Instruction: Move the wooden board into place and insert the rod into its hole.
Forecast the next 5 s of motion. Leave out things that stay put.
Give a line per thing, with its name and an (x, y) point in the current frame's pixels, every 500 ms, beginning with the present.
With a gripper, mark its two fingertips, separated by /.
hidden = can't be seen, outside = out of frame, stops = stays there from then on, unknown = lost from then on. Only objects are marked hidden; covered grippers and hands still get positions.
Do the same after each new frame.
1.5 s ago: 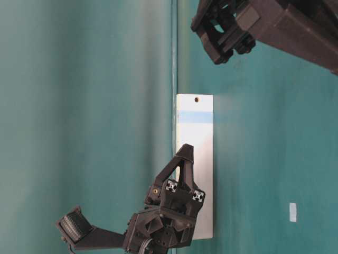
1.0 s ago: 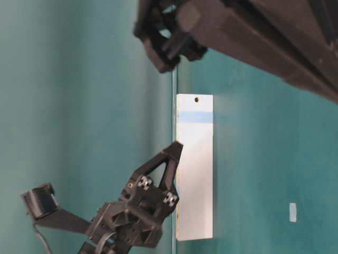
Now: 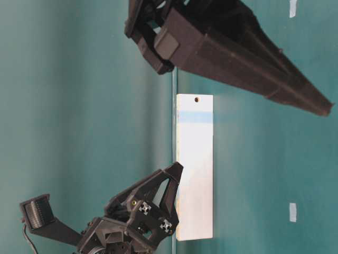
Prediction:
white wooden board with blue tape: (195, 167) (195, 167) (195, 167) (195, 167) (188, 162) (180, 157) (176, 148) (232, 116) (251, 102) (257, 106) (257, 109)
left gripper: (180, 165)/(161, 171) (189, 171)/(171, 176) (198, 177)/(182, 181) (208, 183)/(193, 186) (202, 177)/(190, 181) (197, 171)/(187, 175) (197, 161)/(189, 166) (257, 137)/(244, 144) (278, 123)/(263, 132) (283, 125)/(268, 134) (283, 129)/(268, 137)

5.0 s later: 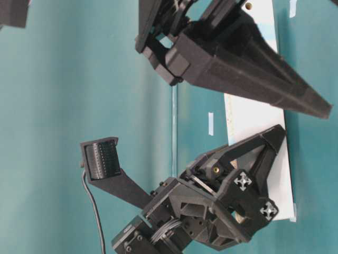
left gripper: (283, 129)/(268, 137) (286, 133)/(266, 142) (290, 137)/(265, 147) (293, 141)/(263, 152) (299, 147)/(261, 158) (302, 152)/(261, 162) stops
right gripper: (327, 114)/(330, 108) (327, 114)/(329, 109) (327, 115)/(329, 110) (326, 116)/(329, 110) (331, 136)/(332, 128) (336, 160)/(336, 150) (337, 176)/(337, 163) (337, 187)/(337, 169) (337, 196)/(337, 175) (337, 196)/(337, 180) (337, 190)/(337, 183)

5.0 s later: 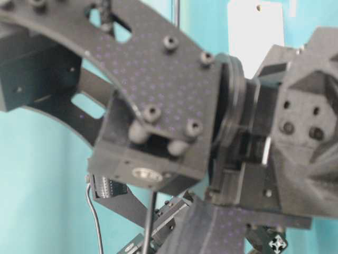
small wooden rod: hidden hidden (201, 123) (178, 84) (175, 49) (159, 40) (147, 40) (146, 38) (178, 38) (203, 34) (219, 34)
left gripper: (303, 154)/(261, 164) (304, 154)/(261, 164) (304, 155)/(261, 164) (305, 155)/(261, 165) (301, 153)/(261, 163) (289, 145)/(264, 153) (285, 145)/(270, 152) (285, 144)/(271, 151) (286, 142)/(272, 150) stops
right gripper: (337, 190)/(337, 183) (275, 168)/(277, 160) (212, 145)/(216, 137) (168, 96)/(172, 89) (166, 58)/(171, 52) (150, 46)/(155, 42) (137, 45)/(143, 40) (137, 42)/(142, 38) (168, 41)/(174, 37) (194, 38)/(200, 33) (209, 38)/(215, 34)

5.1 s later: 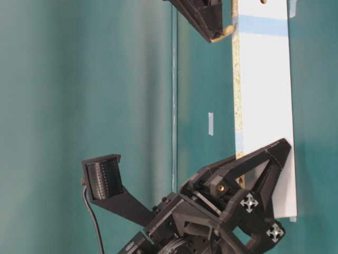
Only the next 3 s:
small wooden rod: (223, 34) (227, 32) (230, 29) (231, 25) (239, 26) stops
right gripper: (213, 39)/(219, 34) (218, 37)/(224, 33) (221, 33)/(227, 29) (222, 24)/(229, 21) (233, 27)/(240, 23) (239, 24)/(245, 20) (245, 21)/(250, 17)

